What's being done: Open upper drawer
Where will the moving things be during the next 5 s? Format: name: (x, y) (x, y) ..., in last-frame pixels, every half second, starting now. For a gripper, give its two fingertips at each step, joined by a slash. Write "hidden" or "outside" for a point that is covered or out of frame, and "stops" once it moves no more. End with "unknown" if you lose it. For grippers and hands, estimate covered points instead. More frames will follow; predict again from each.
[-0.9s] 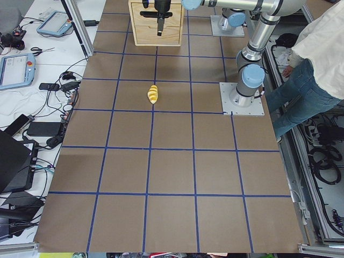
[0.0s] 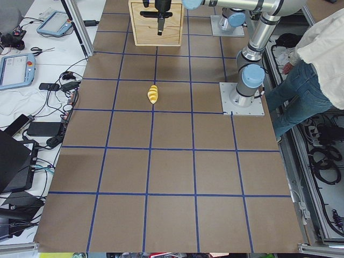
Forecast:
wooden drawer with black handle: (156, 15) (156, 15) (156, 15) (156, 15) (156, 15) (156, 16) (156, 19) (156, 23) (156, 28) (156, 31) (156, 31)
black robot gripper: (160, 35)/(160, 33) (159, 35)/(159, 33) (157, 31)/(157, 29) (159, 26)/(159, 24) (158, 27)/(158, 25) (157, 31)/(157, 29) (154, 38)/(154, 36) (152, 46)/(152, 44) (151, 53)/(151, 51) (153, 56)/(153, 53) (158, 49)/(158, 47)

